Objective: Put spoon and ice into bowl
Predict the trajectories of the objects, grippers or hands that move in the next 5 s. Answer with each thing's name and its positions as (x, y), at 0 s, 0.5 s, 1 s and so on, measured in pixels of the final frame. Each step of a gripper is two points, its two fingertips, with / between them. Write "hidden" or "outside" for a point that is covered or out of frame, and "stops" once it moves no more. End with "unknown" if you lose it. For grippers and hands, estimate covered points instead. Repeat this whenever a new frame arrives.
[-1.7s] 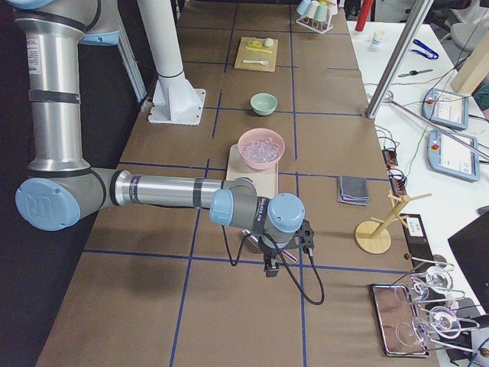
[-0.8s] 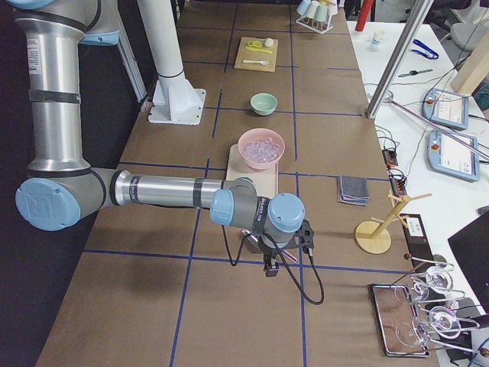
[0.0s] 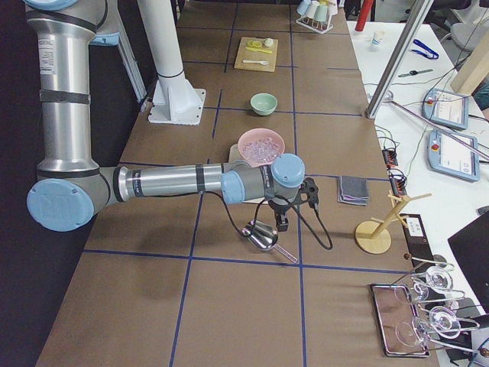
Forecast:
robot's left gripper: outside/(275, 3) outside/(275, 3) outside/(276, 4) (278, 1)/(276, 6) (278, 14)/(277, 19) (277, 24)/(276, 30) (269, 43)/(266, 50) (261, 52)/(258, 59) (259, 55)/(256, 62) (257, 57)/(255, 64) (256, 60)/(255, 63)
robot's right gripper: (275, 202)/(279, 226) (271, 154)/(272, 175) (265, 138)/(264, 154) (262, 138)/(261, 153) (262, 138)/(260, 153) (264, 140)/(262, 156) stops

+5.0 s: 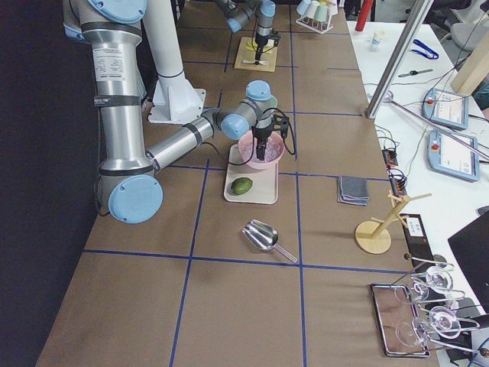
white plastic spoon: (256, 62) (258, 64) (260, 67) (259, 80) (260, 91) (266, 96) (273, 102) stops
clear ice cube: (261, 157) (261, 157) (261, 157) (261, 157) (261, 157) (261, 157) (261, 157) (261, 156) (262, 147) (263, 127) (264, 108)
robot's left gripper: (256, 60)/(255, 63) (256, 61)/(255, 62) (262, 68)/(261, 69) (260, 81)/(260, 82) (261, 93)/(261, 94) (266, 98)/(266, 100) (269, 87)/(269, 92) (271, 75)/(271, 82) (278, 66)/(278, 72) (281, 43)/(280, 48) (278, 32)/(275, 38)
robot's right gripper: (265, 143)/(262, 159) (266, 143)/(263, 160) (265, 144)/(262, 161) (265, 140)/(263, 156) (264, 139)/(262, 155) (263, 138)/(261, 154) (262, 141)/(261, 157) (263, 144)/(261, 157) (261, 147)/(261, 151) (263, 127)/(262, 132) (267, 105)/(266, 109)

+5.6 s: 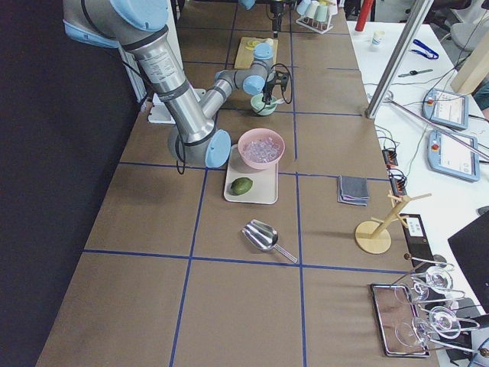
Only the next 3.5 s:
robot's left gripper: (277, 31)/(274, 37) (277, 31)/(274, 37) (274, 29)/(271, 36) (276, 19)/(271, 26) (277, 5)/(271, 13) (273, 3)/(269, 10) (270, 3)/(267, 9) outside/(263, 6)
robot's right gripper: (269, 100)/(268, 104) (272, 92)/(269, 105) (292, 113)/(288, 132) (289, 168)/(289, 190) (274, 208)/(277, 233) (261, 229)/(264, 256) (254, 238)/(256, 265) (254, 238)/(257, 265)

